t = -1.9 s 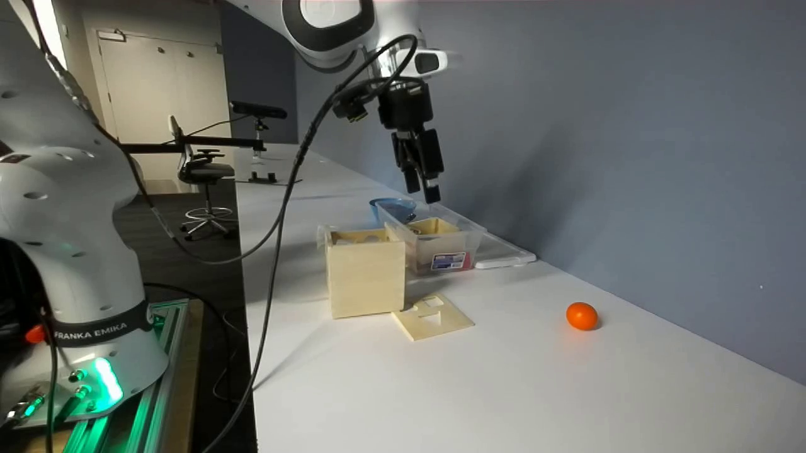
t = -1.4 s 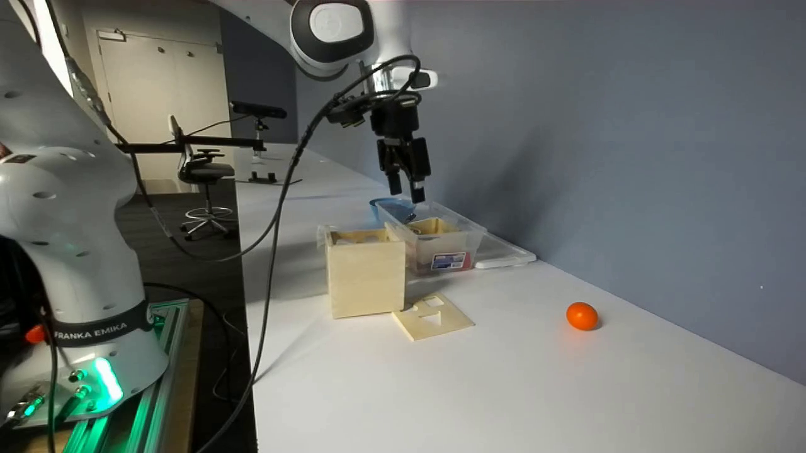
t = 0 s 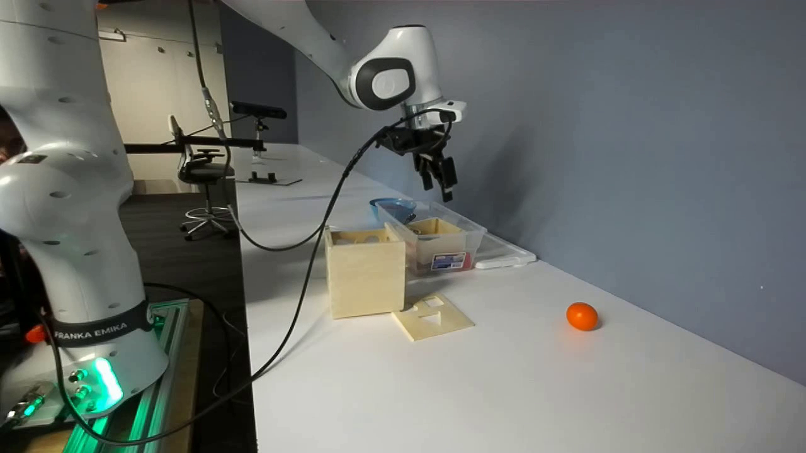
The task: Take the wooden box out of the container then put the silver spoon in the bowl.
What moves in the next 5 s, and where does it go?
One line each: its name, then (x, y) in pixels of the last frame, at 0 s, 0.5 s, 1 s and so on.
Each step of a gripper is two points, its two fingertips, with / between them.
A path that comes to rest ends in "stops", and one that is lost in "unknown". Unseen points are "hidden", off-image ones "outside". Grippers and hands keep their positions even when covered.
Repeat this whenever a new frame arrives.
small wooden box: (437, 242) (437, 242) (437, 242) (437, 242) (437, 242) (437, 242) (437, 242) (437, 242) (437, 242) (437, 243) (449, 230)
gripper: (448, 200)/(430, 190) (447, 203)/(429, 192) (436, 221)/(420, 209) (429, 224)/(412, 212) (436, 233)/(420, 221) (449, 229)/(432, 216) (459, 227)/(443, 215) (453, 237)/(441, 227) (445, 244)/(436, 237) (436, 245)/(435, 244) (456, 230)/(455, 230)

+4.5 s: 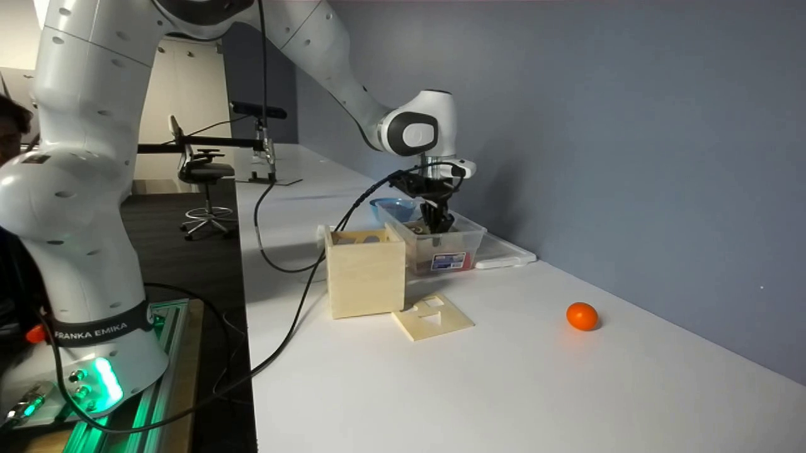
small wooden box: (437, 243) (451, 228) (479, 203) (505, 198) (527, 210) (521, 226) (498, 245) (482, 259) (470, 270) (465, 278) (463, 285)
gripper: (437, 245)/(436, 244) (458, 228)/(457, 228) (482, 202)/(481, 201) (503, 197)/(502, 197) (525, 206)/(524, 206) (533, 234)/(531, 233) (499, 253)/(497, 252) (492, 261)/(491, 261) (478, 276)/(476, 275) (469, 281)/(467, 278) (484, 270)/(470, 259)

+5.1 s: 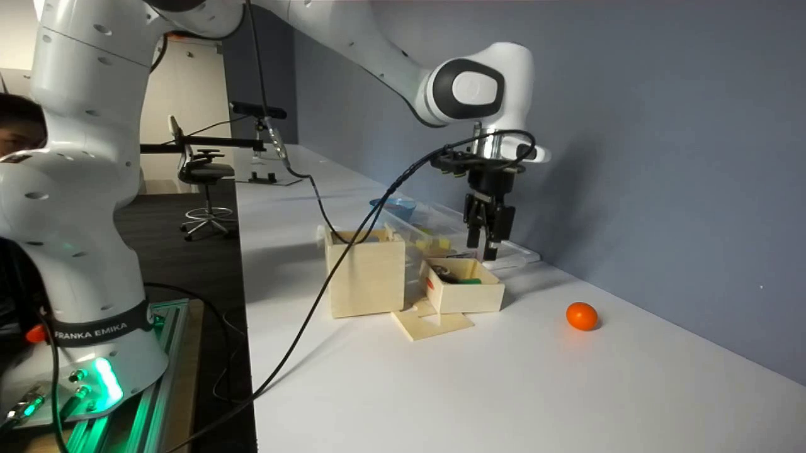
gripper: (488, 262)/(473, 251) (493, 202)/(469, 190) (475, 210)/(450, 197) (475, 210)/(450, 197) (453, 194)/(427, 183) (433, 194)/(405, 183) (437, 202)/(409, 191) (438, 203)/(410, 192) (430, 219)/(404, 208) (428, 225)/(402, 215) (425, 228)/(399, 219)

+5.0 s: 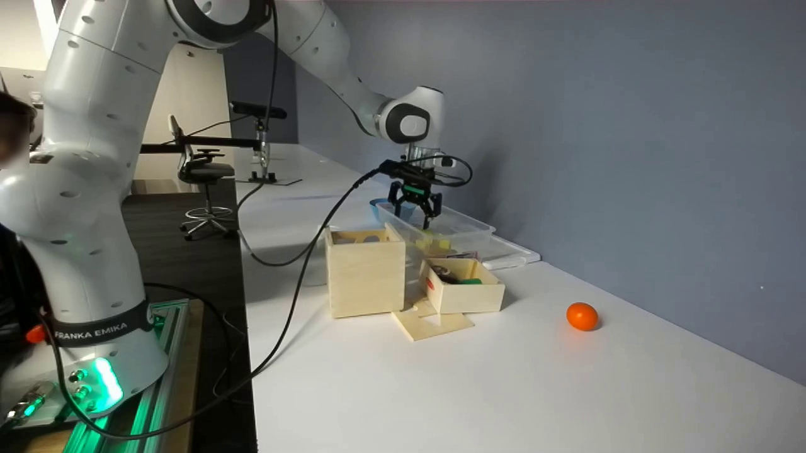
small wooden block: hidden hidden hidden hidden hidden hidden (412, 226) (418, 207) (417, 221) hidden hidden
gripper: (425, 228)/(399, 219) (421, 230)/(395, 221) (413, 234)/(388, 224) (402, 235)/(381, 226) (404, 243)/(383, 236) (405, 240)/(396, 237) (420, 231)/(411, 229) (428, 208)/(420, 207) (428, 221)/(420, 219) (425, 241)/(412, 237) (413, 226)/(390, 220)

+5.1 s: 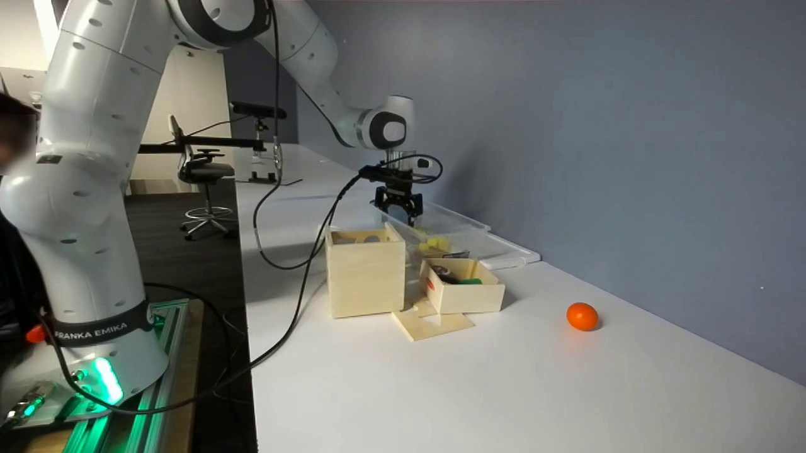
gripper: (410, 228)/(387, 222) (413, 244)/(389, 238) (415, 242)/(401, 238) (425, 236)/(423, 236) (431, 225)/(430, 225) (419, 215)/(417, 215) (423, 233)/(408, 231) (434, 229)/(411, 226) (439, 233)/(416, 230) (441, 239)/(418, 236) (437, 238)/(427, 237)

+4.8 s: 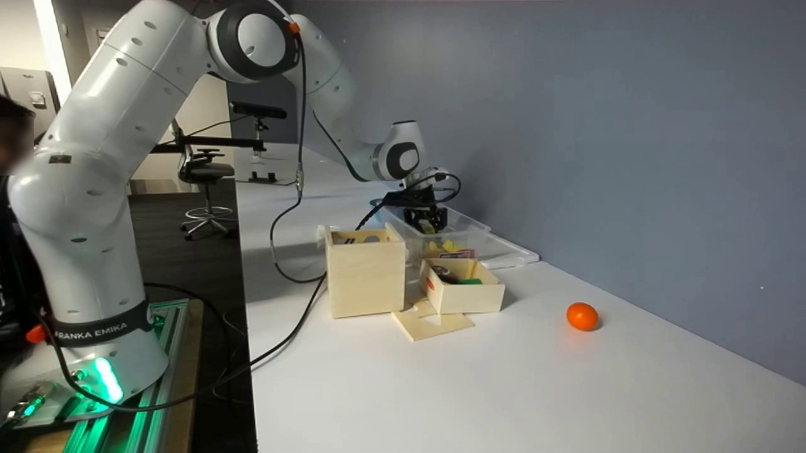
silver spoon: (426, 237) (426, 237) (426, 237) (426, 237) (426, 237) (426, 237) (428, 235) (433, 232) (434, 222) (415, 202) (401, 193)
gripper: (439, 239)/(423, 237) (433, 238)/(430, 238) (434, 240)/(429, 239) (440, 234)/(420, 234) (434, 238)/(407, 238) (436, 240)/(409, 240) (437, 243)/(419, 245) (437, 238)/(432, 238) (439, 212)/(439, 212) (420, 186)/(420, 186) (393, 177)/(393, 177)

